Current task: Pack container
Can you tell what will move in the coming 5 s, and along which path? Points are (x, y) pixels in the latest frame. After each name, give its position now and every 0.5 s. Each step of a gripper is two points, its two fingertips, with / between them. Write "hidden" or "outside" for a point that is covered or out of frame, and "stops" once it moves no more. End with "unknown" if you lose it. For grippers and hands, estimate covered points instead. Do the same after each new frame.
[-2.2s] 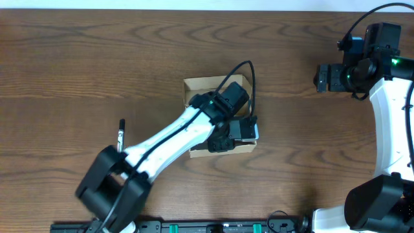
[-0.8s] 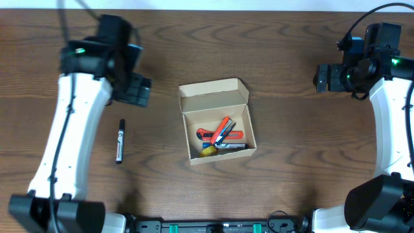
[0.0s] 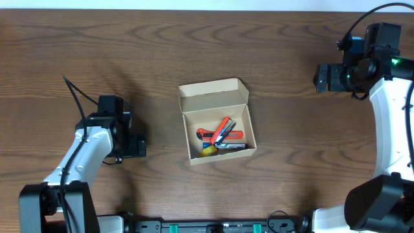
white marker with black cap: hidden (121, 141) (124, 140) (128, 140) (137, 129) hidden hidden (221, 137) (220, 134) (220, 130) (218, 126)
robot's left gripper: (112, 152)/(141, 150) (113, 146)/(142, 145) (115, 143)/(144, 141) (128, 140)/(129, 140) (137, 144)/(138, 144) (188, 94)/(189, 95) (230, 119)/(230, 120) (227, 134)/(226, 135) (222, 130)/(223, 138) (217, 122)/(220, 136) (193, 80)/(212, 106)

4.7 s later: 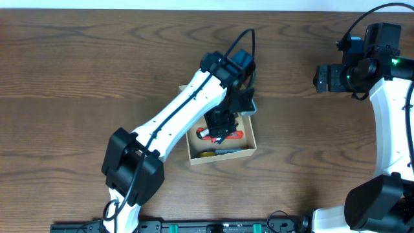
white marker with black cap: (219, 127) (217, 125) (214, 123) stops
robot's left gripper: (212, 108)/(221, 135) (155, 61)/(183, 79) (86, 48)/(123, 46) (101, 69)/(133, 60) (108, 104)/(136, 94) (139, 110)/(157, 99) (151, 116)/(162, 105) (158, 113)/(158, 112) (174, 110)/(175, 109) (179, 109)/(179, 109) (187, 111)/(187, 110)
robot's right gripper: (316, 81)/(350, 80) (315, 80)/(349, 79) (317, 73)/(347, 75) (307, 78)/(333, 83) (306, 82)/(331, 87) (284, 95)/(299, 98) (272, 99)/(273, 99) (272, 98)/(272, 98) (262, 101)/(262, 101) (253, 100)/(253, 100) (249, 100)/(249, 100)

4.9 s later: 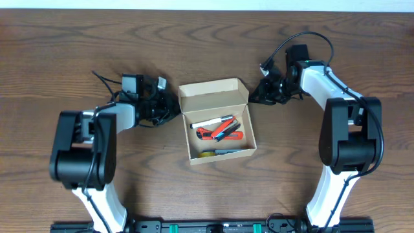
cardboard box with hinged lid: (217, 122) (217, 118) (215, 110) (217, 121) (221, 133) stops
robot's left gripper: (185, 109)/(186, 109) (190, 106)/(190, 106) (193, 99)/(193, 99) (200, 90)/(200, 90) (212, 117)/(212, 117) (176, 105)/(196, 111) (120, 115)/(148, 116) (101, 128)/(130, 126) stops
robot's right gripper: (250, 100)/(250, 100) (243, 97)/(243, 97) (237, 92)/(237, 92) (236, 88)/(236, 88) (250, 84)/(250, 84) (254, 89)/(255, 89) (272, 69)/(272, 69) (258, 93)/(258, 93) (235, 120)/(235, 120) (225, 130)/(225, 130) (225, 134)/(225, 134)

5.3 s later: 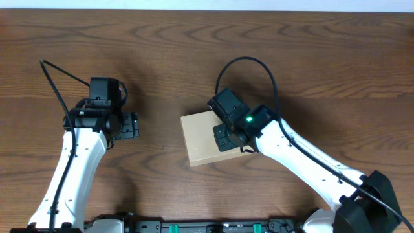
robot's left gripper: (103, 128)/(131, 126) (101, 125)/(133, 122) (97, 87)/(131, 84) (102, 91)/(136, 89) (94, 136)/(129, 130) (89, 151)/(125, 145) (89, 159)/(124, 151) (92, 177)/(127, 170) stops
robot's right gripper: (226, 139)/(226, 139) (218, 131)/(228, 129) (272, 63)/(303, 65) (323, 61)/(354, 71) (315, 118)/(347, 127) (310, 139)/(345, 148) (310, 140)/(345, 149) (310, 140)/(345, 149) (304, 124)/(345, 122) (294, 125)/(332, 123) (286, 132)/(321, 128)

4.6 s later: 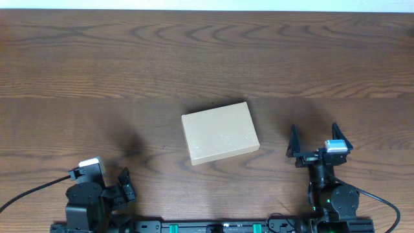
robot's left gripper: (91, 178)/(126, 170) (91, 178)/(126, 170) (91, 178)/(126, 170) (91, 178)/(126, 170) (91, 178)/(126, 170) (91, 178)/(126, 170) (91, 141)/(127, 138) (84, 134)/(121, 129) (95, 132)/(130, 131) (99, 132)/(134, 131) (99, 132)/(134, 131)
robot's right gripper: (294, 126)/(331, 123) (285, 132)/(320, 127) (284, 133)/(319, 127) (287, 131)/(322, 128) stops

